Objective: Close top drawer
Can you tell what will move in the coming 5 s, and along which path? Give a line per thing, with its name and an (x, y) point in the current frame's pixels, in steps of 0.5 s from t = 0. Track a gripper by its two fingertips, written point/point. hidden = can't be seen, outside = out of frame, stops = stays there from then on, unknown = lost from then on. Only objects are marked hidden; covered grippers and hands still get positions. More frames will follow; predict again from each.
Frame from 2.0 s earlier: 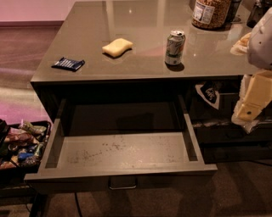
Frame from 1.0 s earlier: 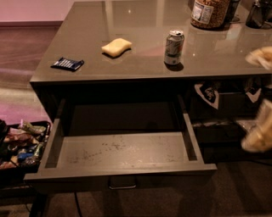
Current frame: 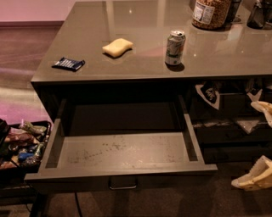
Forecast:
robot gripper: (251, 104)/(232, 183) (249, 110)/(234, 190) (238, 129)/(237, 207) (238, 146)/(241, 215) (234, 154)/(238, 215) (228, 153)/(230, 215) (215, 158)/(218, 215) (205, 162)/(205, 215) (194, 167)/(193, 214) (191, 180)/(190, 198) (189, 189)/(188, 192)

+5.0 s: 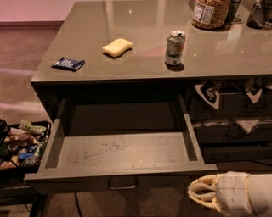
dark gray drawer with metal handle: (122, 141) (122, 141) (122, 141) (122, 141) (122, 140) (122, 140) (122, 131) (123, 129) (123, 128) (123, 121) (123, 116)
robot gripper: (189, 189)/(188, 192) (178, 195)/(178, 198) (174, 196)/(173, 199) (171, 194)/(170, 198) (166, 189)/(165, 192) (160, 184)/(160, 187) (153, 170)/(152, 173) (153, 169)/(153, 172) (154, 167)/(154, 170) (152, 158)/(152, 161) (153, 151)/(153, 154)

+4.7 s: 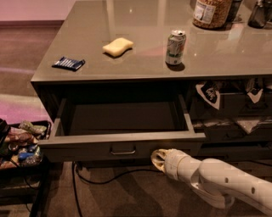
dark gray drawer with metal handle: (123, 118) (123, 115) (123, 112) (122, 109) (122, 106) (122, 103) (122, 100) (122, 97) (122, 96) stops
robot gripper: (152, 155)/(151, 159) (154, 149)/(154, 152) (157, 142)/(156, 145) (158, 137)/(158, 140) (154, 133)/(154, 136) (151, 130)/(151, 133) (149, 125)/(149, 128) (149, 119)/(149, 122) (154, 115)/(154, 119) stops

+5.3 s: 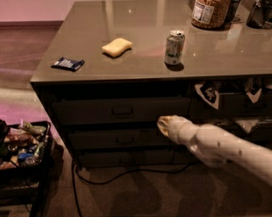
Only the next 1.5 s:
robot gripper: (158, 120)/(158, 123) (159, 136)/(158, 139) (164, 149)/(162, 152) (171, 162)/(169, 164)

